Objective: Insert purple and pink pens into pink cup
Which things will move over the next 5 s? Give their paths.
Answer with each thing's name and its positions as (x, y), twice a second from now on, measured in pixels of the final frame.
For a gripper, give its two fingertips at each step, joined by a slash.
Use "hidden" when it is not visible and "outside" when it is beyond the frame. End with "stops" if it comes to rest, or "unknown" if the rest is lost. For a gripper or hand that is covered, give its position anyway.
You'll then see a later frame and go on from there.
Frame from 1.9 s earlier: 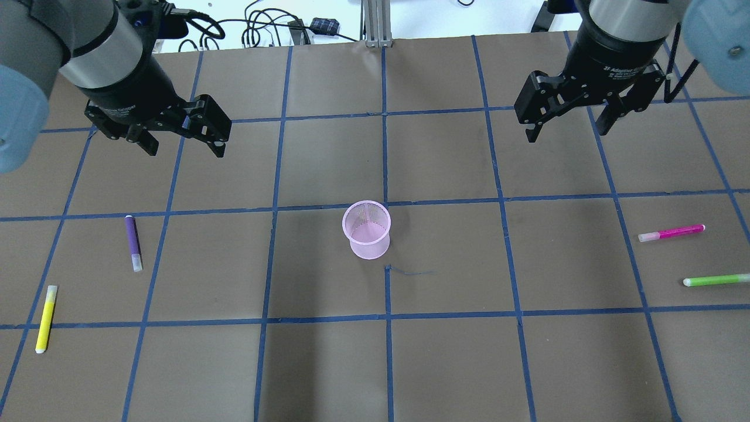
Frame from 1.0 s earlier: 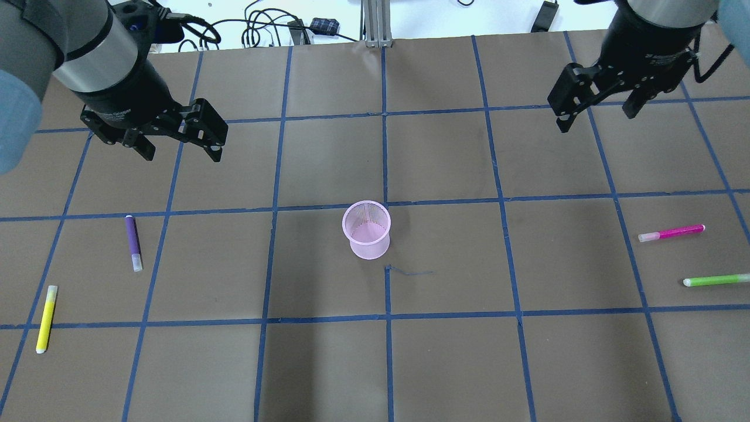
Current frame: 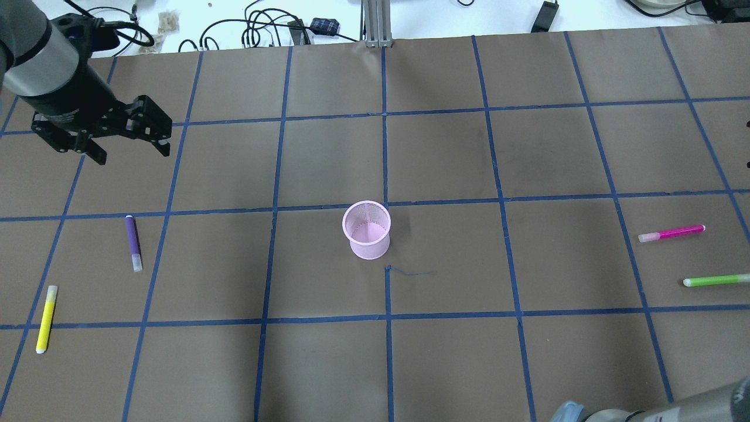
purple pen: (134, 243) (134, 243) (134, 243) (134, 243) (134, 243) (134, 243) (134, 243) (131, 240) (121, 221) (113, 186) (114, 172)
pink pen: (671, 233) (671, 233) (671, 233) (671, 233) (671, 233) (671, 233) (673, 234) (685, 228) (701, 203) (672, 170) (595, 157)
robot's left gripper: (112, 160)/(170, 152) (54, 191)/(106, 174) (70, 198)/(115, 182) (96, 213)/(137, 198) (108, 223)/(146, 208) (114, 227)/(147, 214) (120, 229)/(146, 219) (129, 229)/(136, 226) (118, 208)/(125, 205) (105, 167)/(113, 165) (110, 148)/(120, 145)
robot's right gripper: outside (746, 190)/(734, 154) (723, 215)/(708, 177) (705, 237)/(686, 199) (703, 240)/(682, 203) (699, 243)/(678, 208) (694, 240)/(680, 217) (695, 233)/(690, 226) (727, 205)/(723, 197) (707, 171)/(704, 162) (625, 156)/(623, 147)

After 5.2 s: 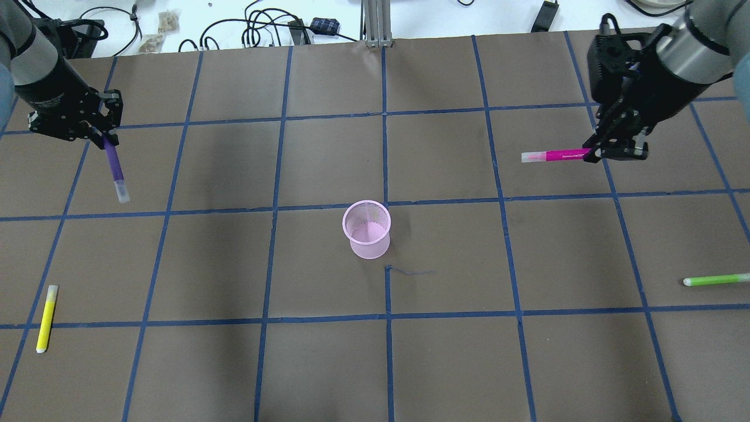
purple pen: (115, 169) (123, 170) (129, 172) (131, 175) (136, 170) (186, 156) (259, 160) (335, 182) (350, 196) hidden hidden
pink pen: (564, 155) (493, 171) (448, 181) hidden (371, 231) stops
robot's left gripper: (106, 146)/(116, 143) (116, 150)/(125, 147) (120, 153)/(130, 149) (122, 154)/(131, 150) (125, 152)/(134, 149) (168, 129)/(177, 126) (264, 127)/(273, 124) (322, 156)/(330, 152) (335, 168)/(344, 165) (343, 178)/(351, 175) (341, 187)/(349, 183)
robot's right gripper: (590, 159)/(589, 150) (490, 176)/(491, 167) (428, 205)/(430, 196) (400, 217)/(401, 208) (394, 229)/(399, 204) (417, 196)/(436, 149) (483, 150)/(526, 113) (501, 144)/(560, 124) (499, 146)/(565, 142) stops

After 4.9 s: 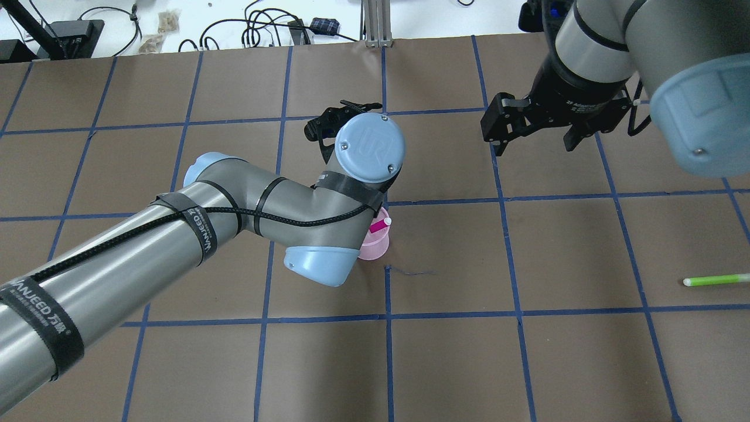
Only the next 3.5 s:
robot's left gripper: (341, 186)/(348, 183) (332, 189)/(361, 177) (323, 188)/(365, 169) (261, 150)/(309, 137) (155, 134)/(210, 129) (144, 161)/(200, 153) (163, 172)/(221, 168) (162, 169)/(220, 168)

